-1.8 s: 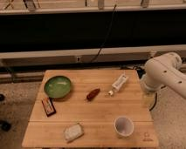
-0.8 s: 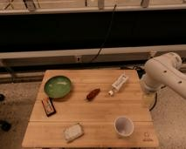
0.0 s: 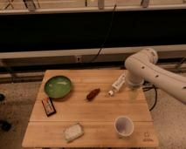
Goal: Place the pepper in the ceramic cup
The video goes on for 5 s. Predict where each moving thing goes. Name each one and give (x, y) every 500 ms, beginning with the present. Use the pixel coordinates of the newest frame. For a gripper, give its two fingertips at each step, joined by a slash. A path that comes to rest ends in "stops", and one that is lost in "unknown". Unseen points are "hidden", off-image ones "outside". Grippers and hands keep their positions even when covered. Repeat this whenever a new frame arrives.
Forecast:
robot's right gripper: (131, 103)/(125, 83) (124, 100)/(118, 81) (120, 98)/(113, 80) (116, 96)/(108, 79) (111, 95)/(102, 79) (107, 95)/(97, 80) (104, 95)/(92, 81) (101, 95)/(89, 83) (100, 96)/(86, 85) (98, 97)/(85, 88) (97, 98)/(83, 89)

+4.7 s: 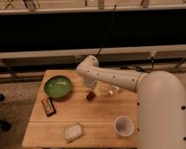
robot's right gripper: (98, 98)/(84, 88) (96, 99)/(82, 89) (96, 98)/(81, 89) (95, 98)/(81, 89) (95, 98)/(81, 90) (95, 98)/(81, 90) (95, 98)/(81, 90) (96, 98)/(82, 90) (95, 98)/(82, 90) (94, 98)/(84, 91) (91, 96)/(87, 93)

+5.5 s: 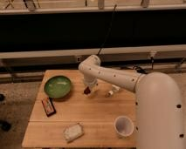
dark red pepper: (90, 89) (94, 88) (98, 87) (101, 87) (105, 88) (109, 90) (112, 91) (115, 94) (118, 99) (120, 103) (122, 107)
robot's right gripper: (89, 92)/(89, 92) (92, 90)/(91, 89) (96, 90)/(95, 89) (100, 90)/(99, 90) (103, 91)/(102, 91) (108, 93)/(107, 92) (111, 95)/(110, 94) (114, 98)/(113, 97) (116, 101)/(115, 101) (118, 105)/(117, 104) (120, 110)/(119, 109)

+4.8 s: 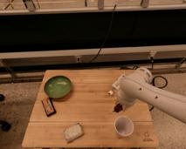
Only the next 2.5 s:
dark red pepper: (121, 105) (122, 109) (122, 108) (125, 115) (125, 121) (125, 122)
robot's right gripper: (120, 108)/(119, 107) (120, 112)/(119, 111) (120, 111)/(119, 110) (124, 118)/(122, 117) (130, 129)/(117, 119) (136, 133)/(114, 116)

